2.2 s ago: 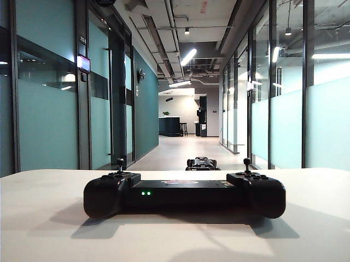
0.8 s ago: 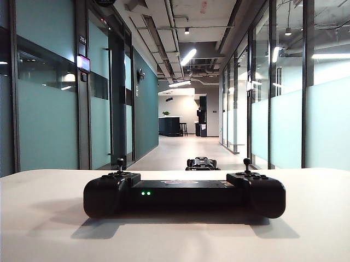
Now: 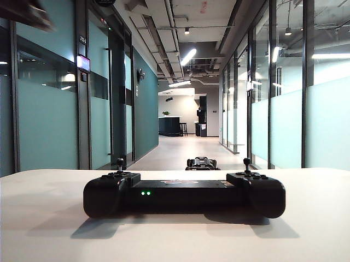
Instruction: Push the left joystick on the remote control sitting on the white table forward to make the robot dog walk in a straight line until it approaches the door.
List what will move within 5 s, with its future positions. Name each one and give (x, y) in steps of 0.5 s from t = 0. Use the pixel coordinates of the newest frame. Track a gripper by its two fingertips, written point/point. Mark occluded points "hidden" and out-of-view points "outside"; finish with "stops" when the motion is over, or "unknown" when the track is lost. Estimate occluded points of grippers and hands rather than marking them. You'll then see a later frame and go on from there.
black remote control: (184, 195) (184, 195) (184, 195) (184, 195) (184, 195) (183, 195) (182, 194) (180, 192) (178, 191) (180, 191) (185, 193)
robot's left gripper: (56, 32)/(56, 32) (92, 65)/(92, 65) (107, 57)/(107, 57) (109, 54)/(109, 54) (109, 53)/(109, 53) (109, 53)/(109, 53) (111, 52)/(111, 52) (111, 52)/(111, 52) (111, 52)/(111, 52) (121, 69)/(121, 69) (125, 118)/(125, 118)
robot's right gripper: outside (304, 64)/(304, 64) (241, 114)/(290, 126) (240, 158)/(290, 164) (239, 182)/(287, 186) (232, 204)/(280, 207) (231, 202)/(273, 205) (236, 202)/(268, 204) (234, 204)/(265, 206) (235, 205)/(268, 208) (243, 208)/(276, 209)

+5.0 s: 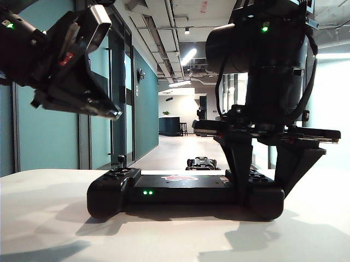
black robot dog: (202, 165) (202, 165) (202, 165) (202, 165) (202, 165) (203, 163) (204, 160) (206, 157) (207, 153) (208, 150) (209, 147)
robot's left gripper: (123, 119)/(123, 119) (141, 154)/(141, 154) (136, 162)/(136, 162) (140, 169)/(140, 169) (141, 169)/(141, 169) (141, 169)/(141, 169) (141, 169)/(141, 169) (141, 169)/(141, 169) (141, 169)/(141, 169) (141, 169)/(141, 169) (147, 131)/(147, 131)

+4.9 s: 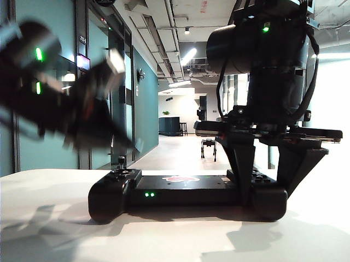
robot's left gripper: (145, 153)/(145, 153) (125, 49)/(125, 49) outside outside outside outside outside outside outside outside outside
robot's right gripper: (244, 209)/(278, 210) (244, 208)/(277, 209) (233, 210)/(282, 210) (251, 100)/(252, 100) (259, 7)/(259, 7) (265, 21)/(265, 21) stops

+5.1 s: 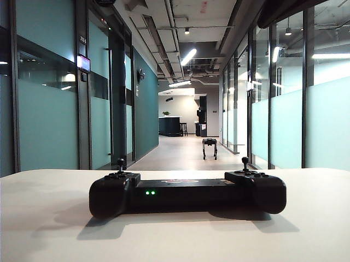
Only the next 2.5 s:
robot's right gripper: (265, 21)/(265, 21) (265, 21)/(265, 21) outside outside outside outside

